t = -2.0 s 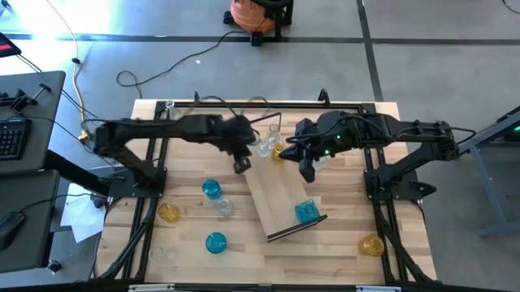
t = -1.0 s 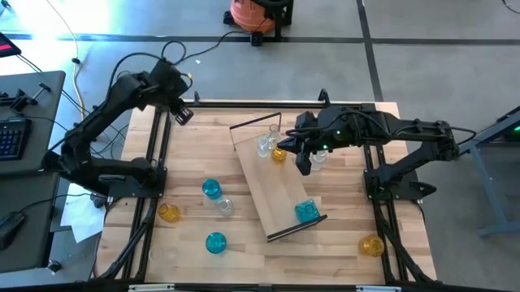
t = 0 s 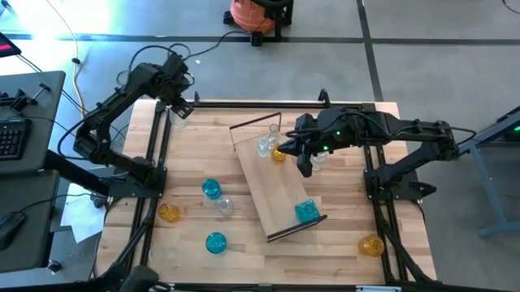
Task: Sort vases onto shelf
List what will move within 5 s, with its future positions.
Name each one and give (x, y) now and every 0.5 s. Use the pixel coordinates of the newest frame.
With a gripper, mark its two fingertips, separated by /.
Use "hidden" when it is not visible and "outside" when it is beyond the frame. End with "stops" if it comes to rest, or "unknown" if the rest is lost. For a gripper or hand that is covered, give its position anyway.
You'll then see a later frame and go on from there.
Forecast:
clear glass vase: (176, 116) (176, 116) (176, 116) (176, 116) (176, 116) (176, 116) (177, 116) (179, 119) (184, 129) (189, 140) (198, 150)
robot's left gripper: (173, 101)/(179, 106) (171, 104)/(177, 109) (171, 101)/(177, 106) (171, 103)/(178, 106) (170, 106)/(176, 111) (171, 104)/(177, 108) (172, 104)/(178, 109) (173, 108)/(176, 110) (174, 114)/(175, 114) (174, 125)/(174, 125) (191, 142)/(192, 142)
robot's right gripper: (278, 150)/(278, 150) (279, 151)/(279, 151) (279, 151)/(279, 151) (280, 155)/(280, 154) (280, 160)/(280, 160) stops

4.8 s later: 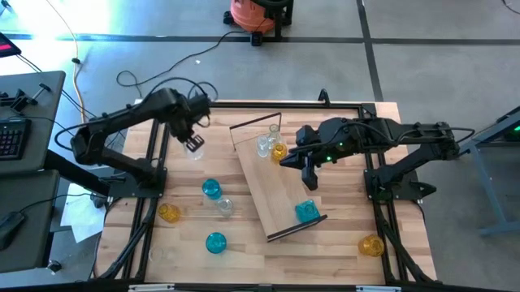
clear glass vase: (192, 146) (208, 155) (222, 154) (235, 151) (241, 148) stops
robot's left gripper: (184, 137)/(185, 138) (200, 148)/(200, 148) (215, 143)/(216, 144) (228, 143)/(228, 143) (234, 139)/(235, 140) (238, 138)/(238, 139) (241, 140)/(241, 141) (240, 138)/(241, 142) (244, 138)/(245, 143) (244, 137)/(245, 143) (252, 128)/(254, 133)

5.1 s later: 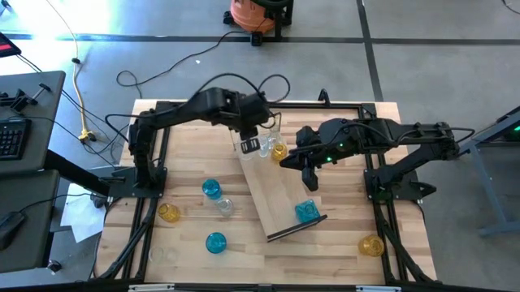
robot's left gripper: (253, 124)/(255, 130) (237, 100)/(240, 105) (220, 93)/(224, 97) (210, 89)/(214, 95) (199, 76)/(203, 82) (190, 69)/(194, 75) (197, 81)/(200, 86) stops
robot's right gripper: (281, 165)/(281, 165) (295, 150)/(295, 150) (311, 152)/(311, 152) (315, 154)/(317, 150) (323, 169)/(328, 165) (329, 223)/(334, 220) (348, 236)/(354, 232) (356, 254)/(363, 252) (365, 249)/(371, 245) (370, 254)/(376, 250) (373, 250)/(378, 245)

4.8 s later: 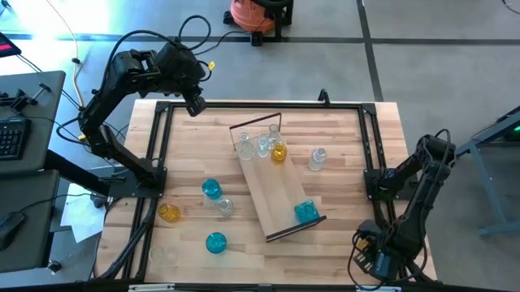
robot's right gripper: (371, 252)/(377, 248) (373, 249)/(378, 244) (370, 248)/(376, 243) (368, 247)/(375, 240) (367, 248)/(374, 242) (371, 246)/(372, 245) (368, 244)/(369, 243) (363, 233)/(365, 232) (344, 208)/(345, 206) (334, 192)/(335, 191) (313, 170)/(313, 168)

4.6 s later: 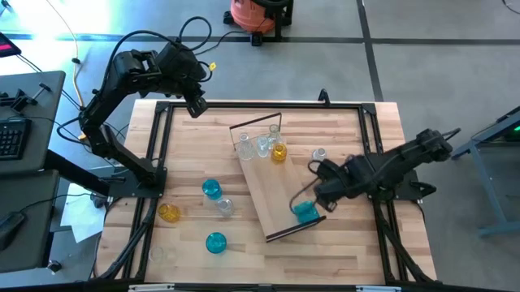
robot's right gripper: (331, 185)/(333, 184) (305, 170)/(306, 169) (282, 173)/(282, 172) (262, 168)/(263, 167) (265, 170)/(266, 168) (266, 168)/(266, 167) (266, 166)/(267, 164) (266, 168)/(266, 165) stops

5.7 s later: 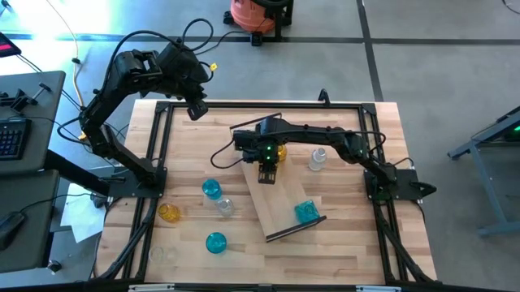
robot's left gripper: (203, 89)/(206, 95) (203, 89)/(206, 95) (203, 89)/(206, 95) (203, 89)/(206, 95) (203, 89)/(206, 95) (203, 90)/(206, 96) (199, 87)/(202, 93) (180, 85)/(182, 91) stops
robot's right gripper: (268, 173)/(269, 167) (268, 174)/(268, 168) (266, 171)/(267, 165) (268, 173)/(269, 167) (266, 170)/(267, 165) (267, 169)/(268, 163) (267, 178)/(267, 178) (264, 180)/(264, 180) (270, 191)/(270, 191) (269, 186)/(269, 186) (270, 176)/(270, 176)

